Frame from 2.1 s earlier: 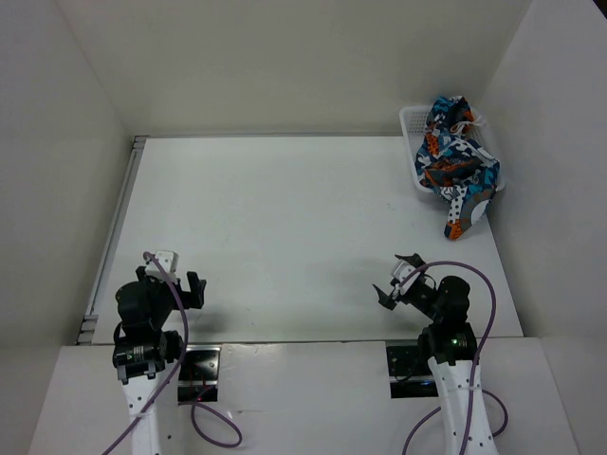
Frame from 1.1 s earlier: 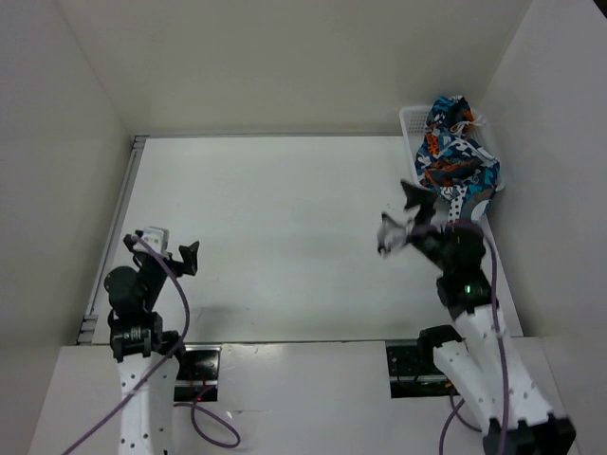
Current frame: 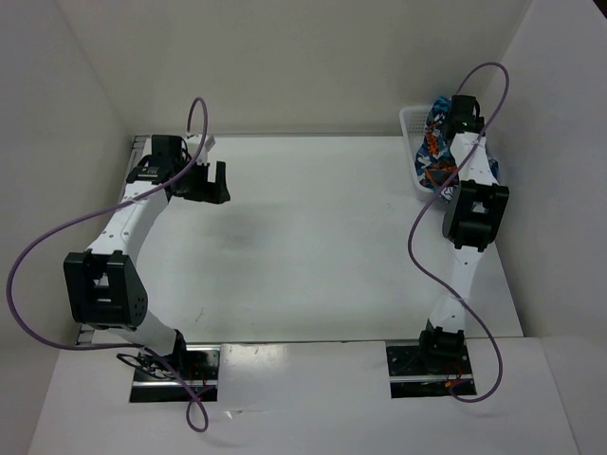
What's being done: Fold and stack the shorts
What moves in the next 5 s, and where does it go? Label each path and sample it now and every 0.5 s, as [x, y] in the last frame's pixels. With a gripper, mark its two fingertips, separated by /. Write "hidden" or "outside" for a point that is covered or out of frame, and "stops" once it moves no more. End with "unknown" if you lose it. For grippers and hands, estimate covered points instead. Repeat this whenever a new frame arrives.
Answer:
blue and orange patterned shorts: [457, 166] [452, 157] [413, 131] [338, 217] [332, 248] [332, 248] [332, 249] [329, 254] [322, 262] [322, 263] [308, 208]
robot's left gripper: [203, 194]/[229, 198] [204, 200]/[230, 204] [177, 180]/[208, 184] [160, 176]/[193, 179] [251, 228]/[272, 240] [305, 251]/[321, 265] [317, 259]/[317, 259] [269, 241]/[269, 241] [268, 283]/[268, 283] [265, 279]/[265, 279] [220, 210]/[220, 210]
robot's right gripper: [465, 155]/[481, 152] [462, 151]/[462, 151] outside [309, 113]/[339, 110] [343, 153]/[374, 148] [380, 185]/[411, 181] [379, 188]/[410, 184] [370, 181]/[401, 177] [281, 166]/[306, 155] [270, 215]/[281, 206] [277, 153]/[277, 153]

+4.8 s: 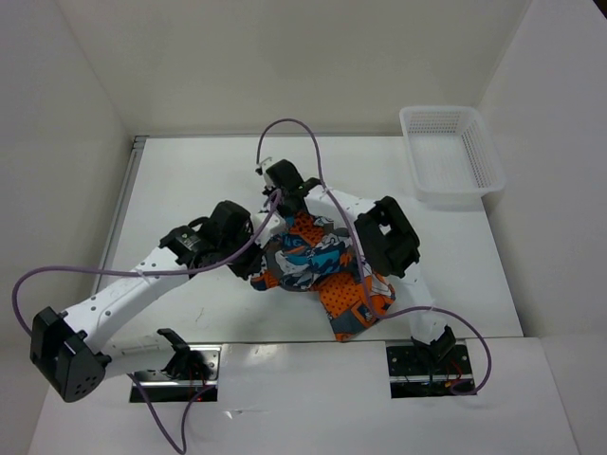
blue and orange patterned shorts: [322, 265] [290, 132] [303, 168] [324, 223] [325, 223] [326, 223] [324, 223] [312, 229] [306, 243] stops
robot's left gripper: [260, 269]/[260, 269] [157, 112]/[157, 112] [225, 188]/[225, 188] [251, 213]/[261, 218] [280, 235]/[291, 242] [294, 242]/[294, 242] [290, 232]/[290, 232] [218, 223]/[218, 223] [205, 269]/[225, 280] [258, 179]/[277, 187] [276, 183]/[290, 190]
robot's right gripper: [282, 208]/[282, 208] [320, 51]/[320, 51] [316, 188]/[320, 186] [340, 248]/[359, 227] [344, 232]/[364, 220] [326, 252]/[346, 239] [318, 254]/[319, 253] [371, 229]/[371, 229] [372, 271]/[383, 244] [365, 206]/[388, 196] [371, 204]/[394, 196]

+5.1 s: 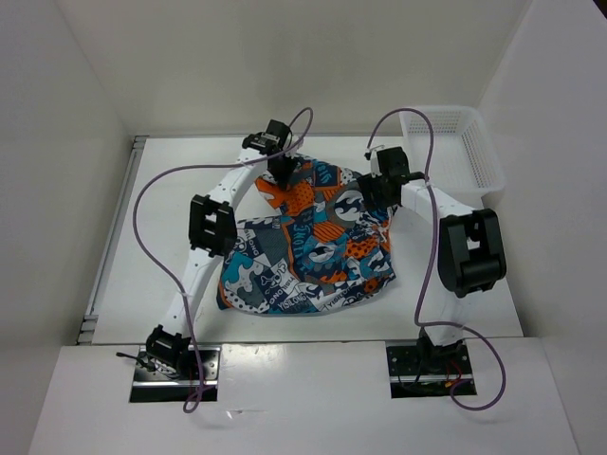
blue and orange patterned shorts: [306, 244] [304, 244] [293, 253] [293, 253] [293, 253] [295, 255] [296, 252] [302, 250] [303, 250] [303, 249] [306, 212]
robot's left gripper: [274, 186]/[284, 190] [257, 195]/[257, 195] [210, 233]/[225, 236] [217, 148]/[236, 151] [233, 176]/[247, 178] [248, 179]/[248, 179] [250, 168]/[250, 168] [249, 168]/[249, 168] [248, 168]/[248, 168] [247, 169]/[247, 169] [234, 133]/[234, 133]
robot's right gripper: [371, 206]/[394, 198] [372, 212]/[387, 207] [360, 210]/[379, 201] [351, 183]/[369, 173] [349, 207]/[365, 196] [360, 201]/[360, 201] [367, 198]/[378, 190] [363, 190]/[376, 181] [378, 192]/[390, 184] [375, 205]/[383, 199] [366, 142]/[366, 142]

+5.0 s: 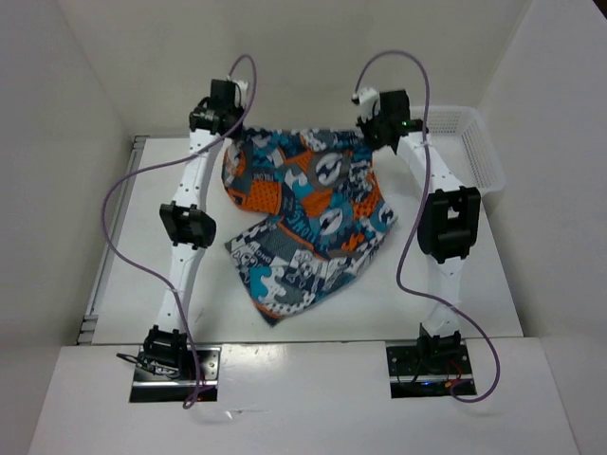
blue and orange patterned shorts: [306, 216] [292, 139] [280, 115] [282, 173] [292, 152] [188, 95] [194, 154] [306, 197] [310, 206] [312, 230] [312, 246]
robot's left gripper: [234, 132]/[234, 132] [161, 26]/[161, 26] [156, 17]/[156, 17] [217, 77]/[217, 77] [217, 70]/[217, 70] outside [129, 9]/[129, 9] [240, 92]/[240, 92] [238, 118]/[238, 118] [241, 207]/[241, 207] [235, 256]/[244, 263]
robot's right gripper: [366, 142]/[366, 142] [355, 66]/[355, 66] [361, 69]/[361, 69] [351, 109]/[351, 109] [359, 114]/[359, 114] [272, 96]/[272, 96] [292, 130]/[292, 130] [372, 158]/[372, 158] [379, 159]/[379, 159] [388, 191]/[388, 191] [392, 234]/[392, 234]

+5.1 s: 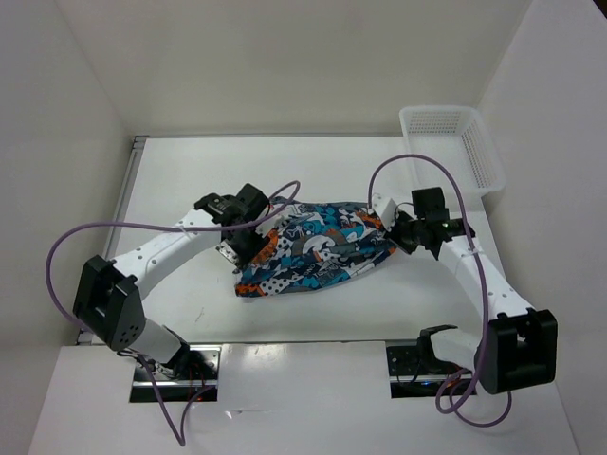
robot's left gripper: [234, 261]/[244, 269] [233, 270]/[245, 281] [243, 266]/[243, 266] [251, 231]/[251, 231] [240, 298]/[245, 304] [234, 227]/[245, 231] [249, 220]/[260, 224] [257, 224]/[257, 224] [246, 212]/[246, 212] [245, 211]/[245, 211] [274, 231]/[276, 233]
robot's right gripper: [393, 240]/[393, 240] [395, 247]/[395, 247] [395, 239]/[395, 239] [405, 214]/[405, 214] [414, 271]/[419, 248] [369, 233]/[376, 205] [322, 280]/[321, 255] [323, 275]/[324, 262] [327, 275]/[327, 275] [332, 308]/[325, 283] [342, 220]/[347, 213]

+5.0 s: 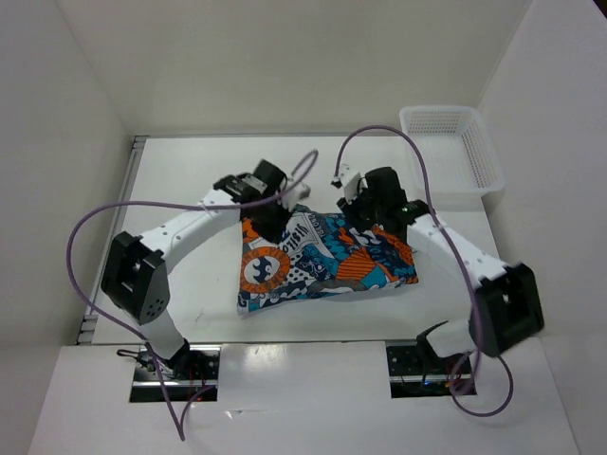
blue and orange patterned shorts: [319, 255] [320, 256] [316, 247] [312, 240] [309, 239] [305, 237] [304, 237] [313, 233] [345, 211] [347, 203] [328, 207]
robot's left gripper: [276, 241]/[278, 243] [266, 296]/[268, 298] [258, 286]/[261, 289] [247, 270]/[254, 277] [241, 265]/[249, 273] [240, 255]/[251, 264] [275, 224]/[288, 233] [310, 235]/[321, 245] [272, 215]/[287, 222] [293, 227]/[296, 229] [295, 229]/[296, 229]
robot's right gripper: [347, 221]/[352, 215] [370, 232]/[373, 230] [366, 195]/[379, 188] [386, 223]/[410, 215] [382, 246]/[403, 240] [382, 243]/[388, 241] [382, 243]/[384, 242] [387, 211]/[388, 211] [418, 199]/[420, 199] [388, 182]/[390, 181] [331, 174]/[332, 173]

